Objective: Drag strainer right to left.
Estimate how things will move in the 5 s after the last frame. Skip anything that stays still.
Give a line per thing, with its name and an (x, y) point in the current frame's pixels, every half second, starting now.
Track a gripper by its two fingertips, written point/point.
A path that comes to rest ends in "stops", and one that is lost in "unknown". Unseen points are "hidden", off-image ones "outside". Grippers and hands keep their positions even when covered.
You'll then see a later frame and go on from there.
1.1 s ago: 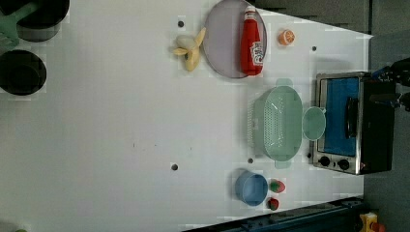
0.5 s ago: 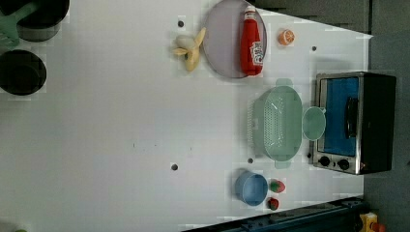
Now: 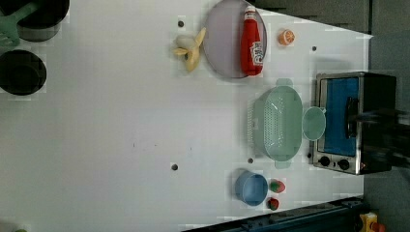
green oval strainer: (277, 124) (277, 124) (277, 124) (273, 124) (261, 123) (249, 122) (232, 129) (218, 125) (204, 123) (186, 123) (169, 122)
black two-finger gripper: (350, 119)/(360, 149) (280, 121)/(290, 147) (267, 109)/(271, 135) (261, 114)/(260, 139) (249, 114)/(249, 140) (237, 114)/(238, 141) (217, 117)/(218, 146) (200, 113)/(201, 142) (184, 109)/(185, 140) (165, 109)/(165, 139) (146, 109)/(146, 140)

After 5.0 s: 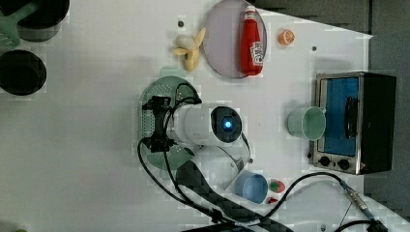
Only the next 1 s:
black two-finger gripper: (145, 109)/(145, 140) (193, 101)/(201, 135) (238, 93)/(252, 131)

